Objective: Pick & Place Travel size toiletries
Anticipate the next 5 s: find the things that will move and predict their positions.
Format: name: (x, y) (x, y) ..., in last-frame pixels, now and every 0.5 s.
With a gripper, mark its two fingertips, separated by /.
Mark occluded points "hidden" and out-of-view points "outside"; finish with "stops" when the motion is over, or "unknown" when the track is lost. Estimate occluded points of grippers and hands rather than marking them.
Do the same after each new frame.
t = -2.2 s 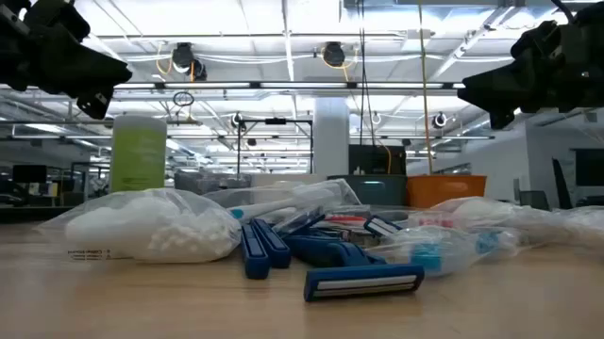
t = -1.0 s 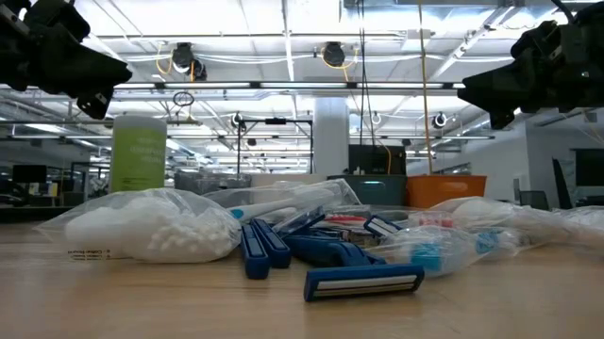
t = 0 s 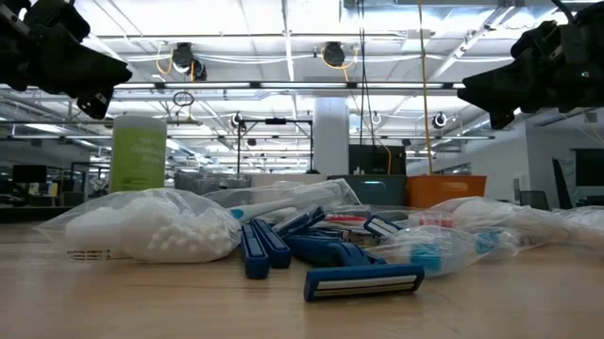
robot's right gripper: (467, 103)/(462, 111) (467, 103)/(462, 111) (467, 103)/(462, 111) (467, 103)/(462, 111) (467, 103)/(462, 111) (467, 103)/(462, 111) (467, 103)/(462, 111) (467, 91)/(461, 101) (487, 9)/(469, 31) (473, 62)/(450, 85) (510, 199)/(487, 197)

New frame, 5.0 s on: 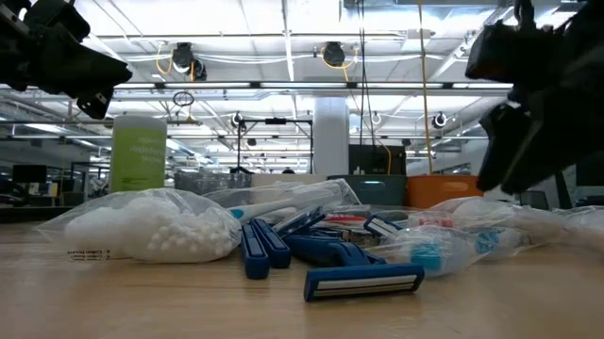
clear bag of cotton swabs and pads: (500, 220) (500, 220) (499, 204) (456, 135) (427, 111) (418, 118) (420, 130) (427, 141) (430, 157) (433, 185) hidden
robot's right gripper: (505, 194)/(483, 192) (532, 219)/(505, 214) (515, 207)/(508, 207) (457, 115)/(457, 115) (424, 99)/(424, 99) (415, 113)/(415, 113) (418, 124)/(418, 123) (432, 132)/(432, 132) (426, 151)/(427, 151) (432, 169)/(432, 169) (429, 168)/(436, 168)

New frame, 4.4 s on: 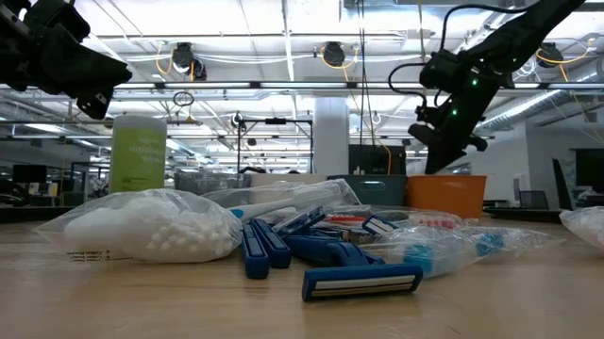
clear bag of cotton swabs and pads: (596, 228) (596, 228) (596, 228) (596, 228) (596, 228) (596, 228) (596, 228) (596, 228) (599, 227) (601, 226) (598, 207)
robot's right gripper: (432, 168)/(432, 168) (429, 168)/(435, 168) (407, 146)/(414, 150) (422, 41)/(412, 58) outside/(469, 26) (517, 36)/(483, 61) (525, 21)/(490, 49) outside outside outside outside

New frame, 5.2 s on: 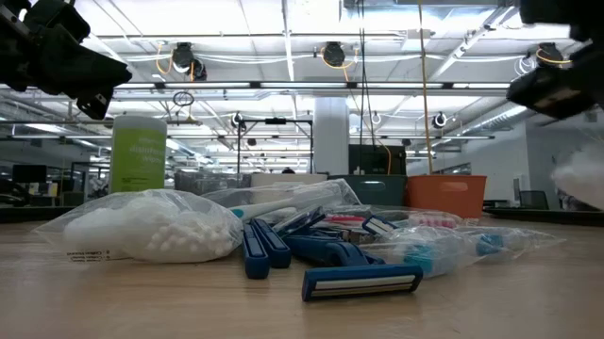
clear bag of cotton swabs and pads: (593, 177) (517, 96) (444, 106) (389, 119) (410, 143) (423, 167) (421, 173) hidden hidden hidden hidden
robot's right gripper: outside (492, 91)/(492, 91) (404, 101)/(404, 101) (394, 114)/(394, 114) (413, 134)/(413, 134) (423, 158)/(423, 158) (421, 161)/(421, 161) (420, 163)/(424, 163) (413, 158)/(422, 157) (392, 121)/(399, 123) (413, 58)/(410, 65)

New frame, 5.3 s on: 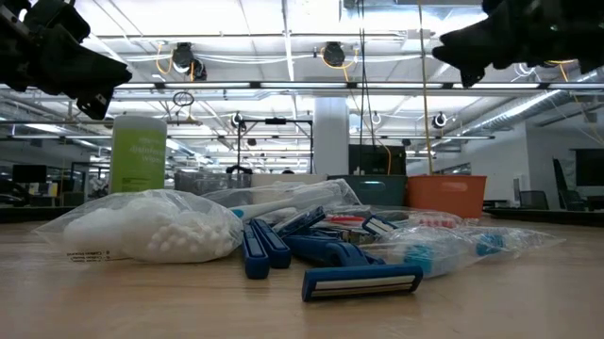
clear bag of cotton swabs and pads: (147, 227) (147, 227) (147, 227) (148, 226) (148, 226) (149, 225) (160, 219) (221, 47) (306, 1) (361, 49) (364, 58)
robot's left gripper: (132, 74)/(127, 69) (138, 51)/(134, 45) (159, 60)/(156, 54) (246, 59)/(243, 39) (173, 177)/(149, 130) (165, 240)/(149, 217) (156, 228)/(155, 227) outside outside (357, 39)/(357, 39) (360, 44)/(360, 43)
robot's right gripper: (446, 36)/(438, 48) (482, 31)/(467, 44) (480, 36)/(465, 49) (469, 45)/(458, 56) (468, 49)/(457, 61) (469, 48)/(457, 60) (468, 49)/(457, 61) (468, 49)/(457, 61) (459, 69)/(449, 79) (438, 46)/(425, 62) (391, 52)/(378, 66)

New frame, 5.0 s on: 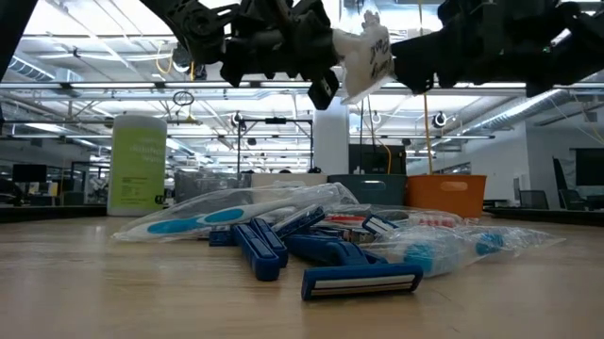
clear bag of cotton swabs and pads: (364, 58) (365, 63) (366, 68) (368, 70) (370, 71) (375, 105) (411, 138) (427, 155) (436, 170) hidden hidden
robot's left gripper: (360, 44)/(360, 43) (360, 68)/(360, 67) (364, 62)/(364, 61) (369, 54)/(368, 53) (371, 36)/(366, 8) (305, 35)/(309, 12) (244, 62)/(255, 52) (209, 96)/(222, 86) stops
robot's right gripper: (391, 52)/(378, 66) (396, 58)/(375, 76) (386, 77)/(375, 87) (381, 78)/(379, 80) (383, 77)/(381, 79) (387, 110)/(386, 111) (426, 139)/(427, 139) (445, 157)/(448, 156) (443, 158)/(459, 155) (404, 129)/(417, 135) (404, 96)/(397, 115)

